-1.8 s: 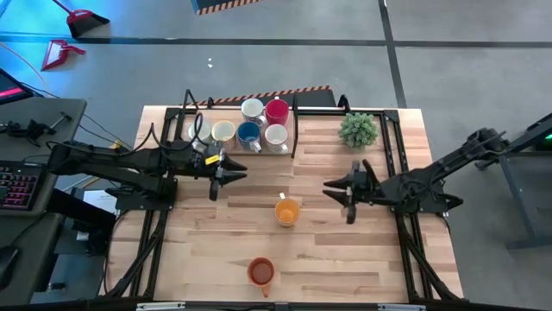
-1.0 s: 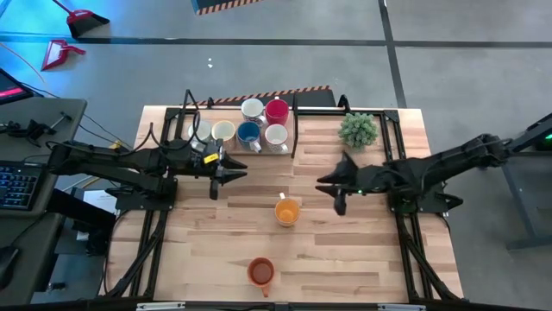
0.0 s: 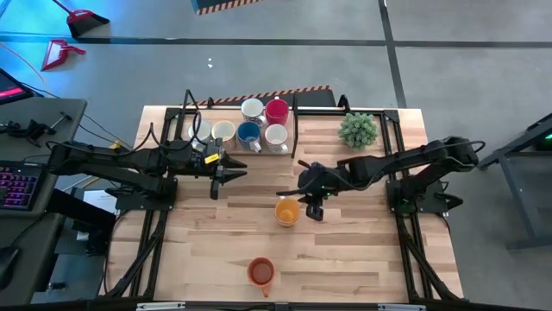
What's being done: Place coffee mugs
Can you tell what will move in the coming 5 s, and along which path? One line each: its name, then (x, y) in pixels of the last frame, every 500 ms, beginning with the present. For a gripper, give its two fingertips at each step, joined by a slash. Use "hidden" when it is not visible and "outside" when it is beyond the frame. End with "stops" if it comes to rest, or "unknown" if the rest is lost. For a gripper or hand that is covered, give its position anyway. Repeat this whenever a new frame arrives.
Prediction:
robot's left gripper: (247, 167)/(247, 172) (247, 167)/(247, 172) (247, 169)/(247, 174) (247, 169)/(247, 174) (247, 170)/(247, 175) (251, 178)/(251, 183) (272, 192)/(272, 197) (285, 196)/(286, 203) (287, 198)/(288, 205) (280, 197)/(282, 204) (279, 206)/(281, 212)
robot's right gripper: (298, 200)/(299, 195) (295, 200)/(296, 195) (293, 199)/(294, 194) (282, 199)/(283, 193) (301, 176)/(303, 171) (322, 194)/(323, 189) (328, 189)/(329, 184) (337, 189)/(338, 183) (347, 191)/(347, 186) (350, 194)/(350, 189) (351, 195)/(351, 190)

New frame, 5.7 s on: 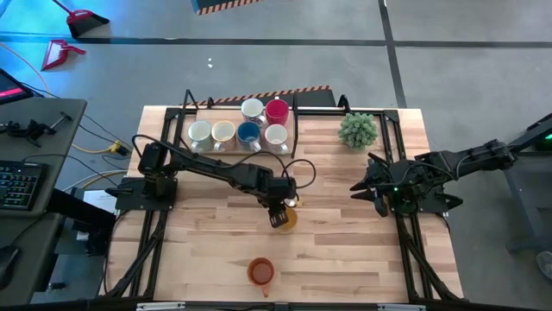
yellow mug with white handle: (285, 217) (284, 216) (284, 216) (284, 216) (283, 217) (271, 177) (258, 136) (241, 103) (223, 96) (219, 104) (225, 110)
robot's left gripper: (280, 204)/(282, 211) (278, 204)/(280, 211) (281, 205)/(284, 212) (281, 207)/(283, 213) (282, 207)/(282, 208) (292, 191)/(292, 191) (277, 133)/(277, 133) (237, 92)/(237, 92) (215, 89)/(215, 89) (213, 99)/(213, 99) (221, 106)/(221, 106)

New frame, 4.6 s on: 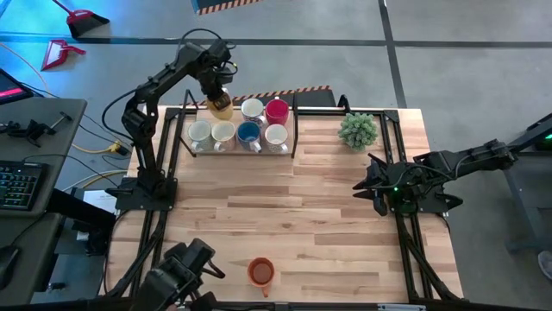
yellow mug with white handle: (220, 105) (226, 111) stops
robot's left gripper: (215, 100)/(215, 100) (222, 107)/(222, 107) (225, 107)/(225, 107) (225, 107)/(225, 107) (225, 107)/(225, 107) (225, 109)/(225, 109) (227, 110)/(227, 110) (226, 111)/(226, 111) (225, 109)/(227, 112) (225, 103)/(227, 107) (230, 100)/(233, 104)

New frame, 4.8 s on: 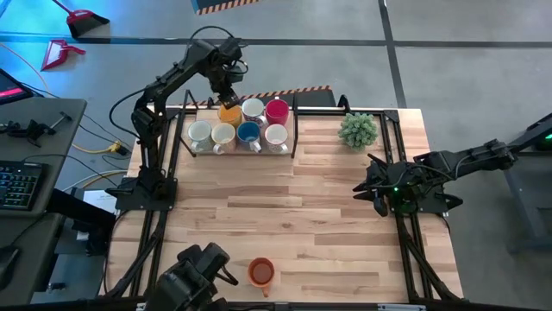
robot's left gripper: (225, 98)/(227, 102) (240, 120)/(241, 124) (235, 160)/(237, 165) (239, 180)/(240, 185) (261, 186)/(262, 191) (275, 199)/(275, 204) (257, 226)/(257, 231) (253, 255)/(255, 262) (253, 257)/(256, 263) (253, 258)/(255, 263) (253, 264)/(255, 269)

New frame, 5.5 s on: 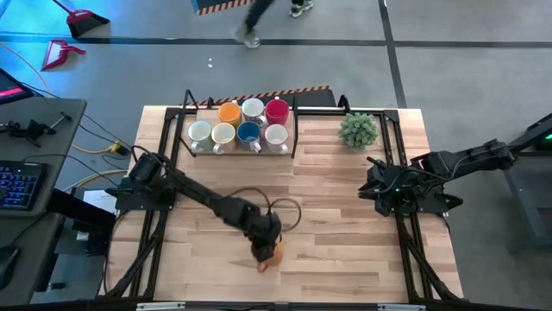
terracotta orange mug: (269, 254) (252, 216) (247, 206) (248, 206) (249, 207) (250, 207) (250, 207) (250, 207) (251, 207) (253, 206) (254, 203)
robot's left gripper: (267, 244)/(267, 244) (246, 205)/(246, 205) (247, 196)/(247, 196) (250, 192)/(251, 195) (249, 197)/(250, 200) (249, 190)/(250, 195) (255, 202)/(259, 209) (255, 209)/(260, 216) (256, 207)/(261, 214) (262, 213)/(264, 218) (253, 213)/(253, 213)

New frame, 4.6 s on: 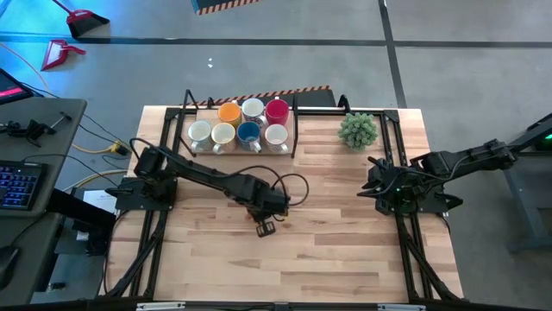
robot's left gripper: (263, 213)/(264, 214) (250, 214)/(250, 214) (261, 208)/(261, 211) (260, 213)/(260, 213) (260, 216)/(260, 216) (263, 212)/(261, 217) (271, 207)/(274, 215) (280, 215)/(287, 220) (273, 209)/(280, 214) (271, 203)/(278, 209) (267, 202)/(274, 208)

